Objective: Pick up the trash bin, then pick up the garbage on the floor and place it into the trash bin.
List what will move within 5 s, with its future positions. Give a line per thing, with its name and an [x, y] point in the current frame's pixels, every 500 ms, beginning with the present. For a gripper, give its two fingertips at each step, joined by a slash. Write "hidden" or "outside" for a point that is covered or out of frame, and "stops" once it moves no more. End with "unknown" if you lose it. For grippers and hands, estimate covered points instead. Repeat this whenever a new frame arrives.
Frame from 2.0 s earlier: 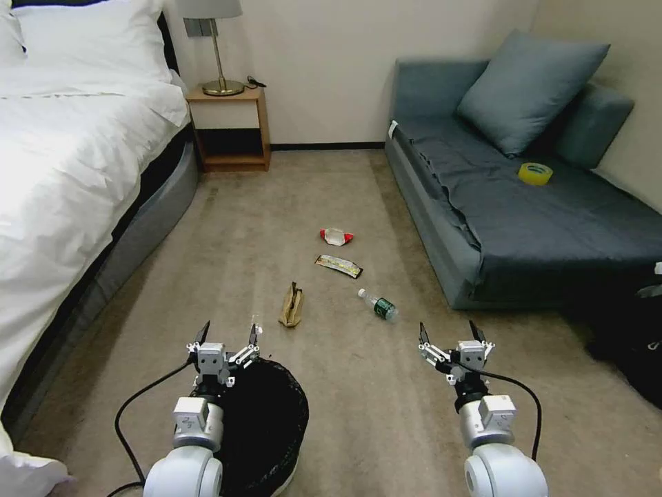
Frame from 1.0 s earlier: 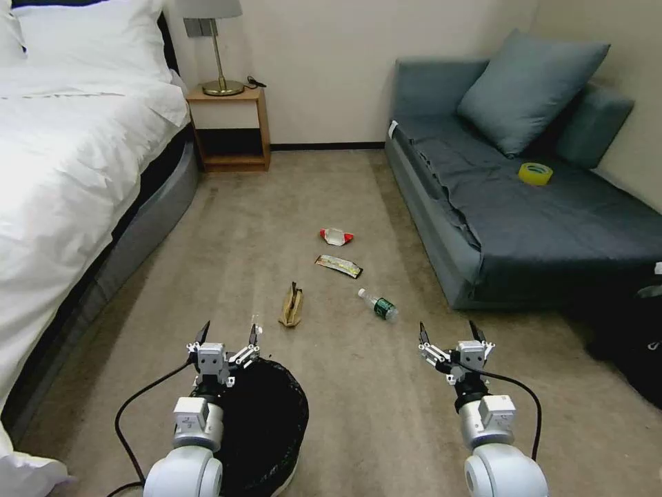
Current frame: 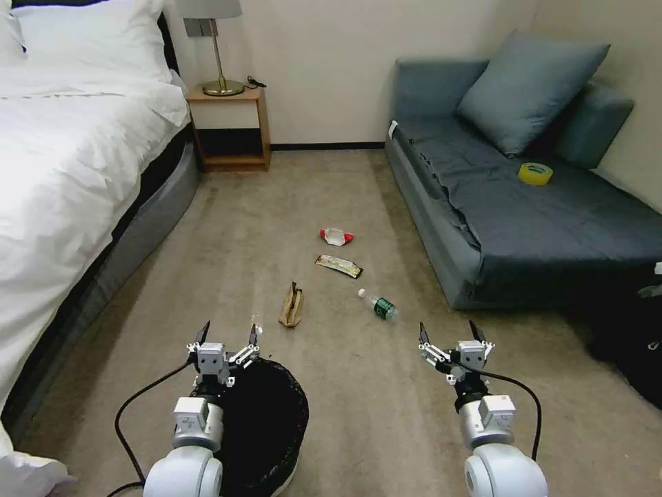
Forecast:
trash bin with black liner: [241, 430] [241, 430] [241, 430] [241, 430] [241, 430] [241, 430] [241, 430] [241, 430] [242, 429] [240, 423] [217, 397]
robot's left gripper: [208, 328]/[255, 330] [203, 325]/[251, 325] [172, 306]/[224, 300] [160, 311]/[214, 305] [178, 363]/[230, 354] [157, 387]/[213, 377] [155, 423]/[209, 409] [158, 439]/[207, 421] [177, 440]/[201, 431] [189, 436]/[191, 435] [167, 404]/[168, 404]
robot's right gripper: [470, 325]/[423, 327] [473, 324]/[425, 325] [544, 295]/[483, 284] [546, 296]/[484, 286] [546, 295]/[484, 287] [544, 297]/[482, 288] [540, 297]/[480, 289] [539, 296]/[479, 289] [539, 297]/[480, 289] [539, 298]/[480, 290] [542, 292]/[483, 281]

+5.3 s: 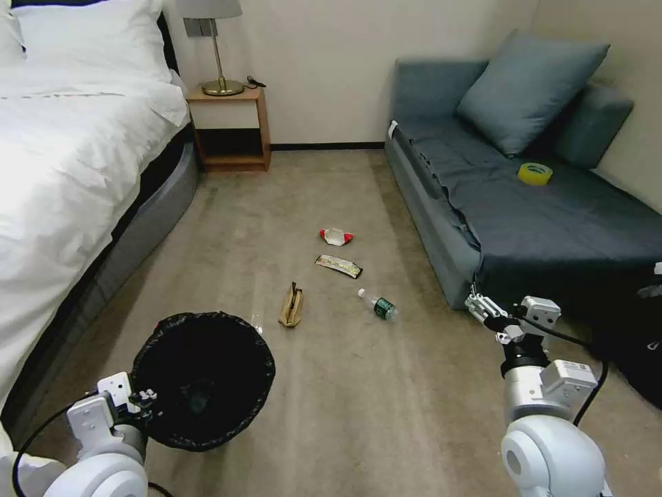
trash bin with black liner: [204, 381] [193, 376] [181, 368] [167, 361] [165, 359] [163, 358] [163, 360] [163, 366] [160, 371] [155, 374] [154, 375]
plastic bottle with green label: [380, 305] [380, 306] [381, 320] [386, 349] [390, 379] [394, 398] stops
brown paper bag: [292, 306] [292, 307] [290, 321] [287, 351] [282, 383] [280, 402] stops
silver and yellow snack wrapper: [339, 266] [339, 267] [340, 276] [340, 298] [340, 320] [342, 334] stops
robot's left gripper: [143, 389]/[144, 389] [130, 385]/[131, 385] [118, 378]/[119, 377] [106, 376]/[107, 375] [103, 373]/[105, 373] [105, 374]/[106, 374] [107, 375]/[108, 374] [105, 385]/[107, 385] [105, 390]/[106, 389] [99, 395]/[100, 395] [94, 395]/[95, 394]
robot's right gripper: [533, 287]/[477, 277] [523, 283]/[468, 275] [520, 283]/[465, 276] [518, 285]/[463, 279] [516, 285]/[461, 279] [504, 282]/[450, 279] [426, 305]/[384, 312] [406, 360]/[377, 381] [412, 387]/[389, 413] [411, 384]/[389, 410] [409, 396]/[396, 413]

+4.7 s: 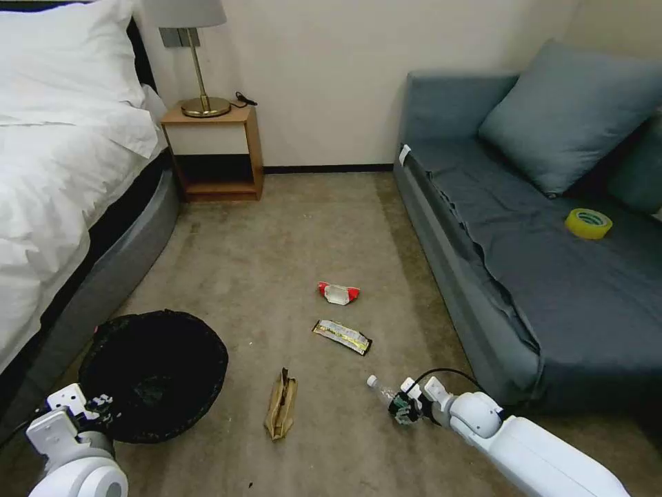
trash bin with black liner: [153, 376] [155, 374] [159, 370] [177, 370] [182, 370] [180, 370] [175, 370] [170, 369] [165, 364] [162, 364] [158, 364]
plastic bottle with green label: [395, 402] [396, 401] [366, 350] [207, 349] [175, 355] [173, 369] [172, 385] [169, 393] [166, 390] stops
robot's left gripper: [95, 396]/[96, 396] [96, 394]/[97, 393] [99, 391]/[101, 390] [122, 387]/[123, 386] [125, 385]/[126, 385] [128, 385]/[129, 385] [120, 386]/[121, 385] [111, 386]/[112, 385] [107, 383]/[108, 383] stops
robot's right gripper: [411, 388]/[392, 411] [407, 400]/[399, 411] [383, 366]/[378, 370] [204, 349]/[195, 356] [196, 366]/[184, 378] [208, 351]/[176, 382] [241, 278]/[196, 304] [368, 227]/[322, 243] [471, 250]/[414, 253] [457, 274]/[401, 276] [450, 272]/[395, 275]

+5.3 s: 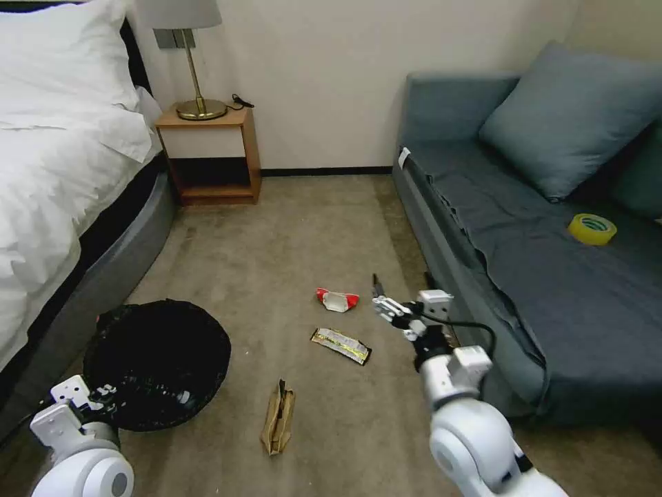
trash bin with black liner: [156, 364] [151, 367] [147, 369] [143, 371] [140, 374] [139, 373] [139, 373] [140, 372] [149, 370] [160, 367] [170, 364]
plastic bottle with green label: [160, 391] [156, 393] [152, 394] [149, 396] [147, 398] [146, 398] [146, 398] [147, 397] [154, 395] [163, 393] [171, 389]
brown paper bag: [278, 419] [278, 419] [278, 419] [278, 419] [278, 419] [278, 419] [277, 418] [289, 386] [258, 336] [219, 334] [199, 365]
robot's left gripper: [99, 385]/[100, 385] [94, 387]/[95, 386] [87, 392]/[88, 391] [83, 395]/[84, 394] [80, 397]/[81, 396] [79, 397]/[80, 396] [80, 397]/[81, 396] [80, 396]/[81, 395] [89, 394]/[90, 393] [109, 386]/[110, 385] [115, 383]/[116, 383]
robot's right gripper: [428, 276]/[378, 278] [359, 319]/[320, 323] [319, 376]/[283, 388] [308, 396]/[275, 416] [302, 403]/[272, 423] [291, 407]/[277, 416] [278, 413]/[278, 413] [281, 385]/[281, 385] [274, 316]/[274, 316] [178, 329]/[178, 329] [179, 352]/[172, 356]

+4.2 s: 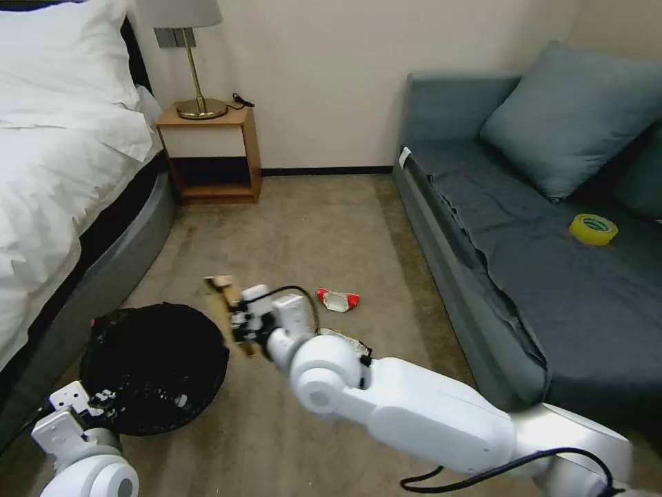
trash bin with black liner: [154, 369] [164, 366] [174, 363] [168, 362] [163, 360] [159, 359] [156, 360] stops
plastic bottle with green label: [158, 394] [166, 391] [174, 388] hidden hidden hidden hidden hidden hidden hidden hidden
brown paper bag: [231, 316] [211, 347] [191, 378] [191, 381] [186, 380] [183, 378] stops
silver and yellow snack wrapper: [341, 346] [341, 346] [341, 346] hidden [341, 346] [341, 350] [342, 374] [342, 405] [343, 411] stops
robot's left gripper: [98, 390]/[99, 389] [114, 383]/[115, 382] [117, 383]/[118, 382] [111, 383]/[112, 383] [107, 381]/[108, 380] [101, 381]/[102, 380] [99, 382]/[100, 381] [97, 384]/[98, 383] [101, 383]/[102, 382] [103, 384]/[104, 383] [96, 392]/[98, 391]
robot's right gripper: [225, 309]/[225, 309] [169, 349]/[169, 349] [184, 341]/[165, 353] [319, 219]/[276, 236] [449, 229]/[392, 241] [445, 283]/[388, 291] [437, 285]/[382, 292] [429, 283]/[376, 290] [387, 279]/[346, 297] [357, 345]/[329, 369] [362, 374]/[344, 405]

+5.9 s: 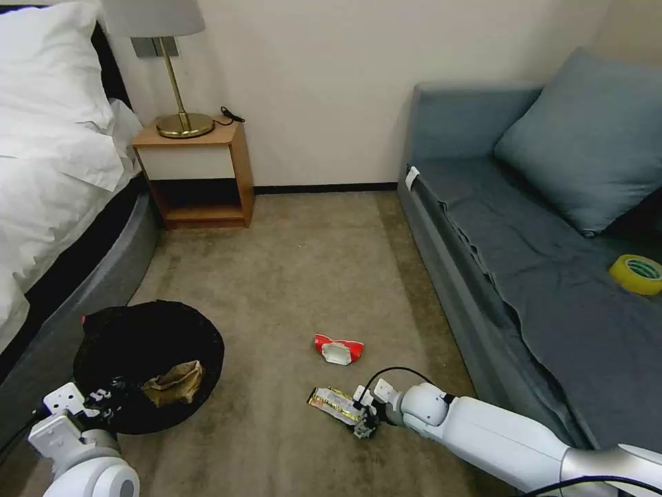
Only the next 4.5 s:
trash bin with black liner: [149, 367] [149, 367] [148, 368] [149, 368] [155, 365] [169, 362] [180, 356] [184, 354] stops
brown paper bag: [173, 384] [173, 385] [173, 385] [174, 384] [179, 382] [192, 379] [201, 375] [204, 373] stops
silver and yellow snack wrapper: [343, 411] [342, 410] [340, 409] [341, 404] [330, 387] [242, 335] [175, 339] [188, 352] [190, 343] [192, 344]
robot's left gripper: [90, 390]/[91, 389] [89, 390]/[90, 390] [89, 391]/[90, 391] [91, 390]/[92, 390] [95, 388]/[96, 387] [107, 384]/[108, 383] [126, 377]/[127, 376] [131, 373]/[132, 372] stops
robot's right gripper: [366, 395]/[350, 427] [364, 401]/[350, 429] [358, 407]/[350, 425] [360, 406]/[357, 413] [352, 398]/[352, 398] [296, 323]/[295, 323] [202, 343]/[202, 344] [210, 361]/[210, 361] [216, 343]/[216, 343] [207, 331]/[200, 353]

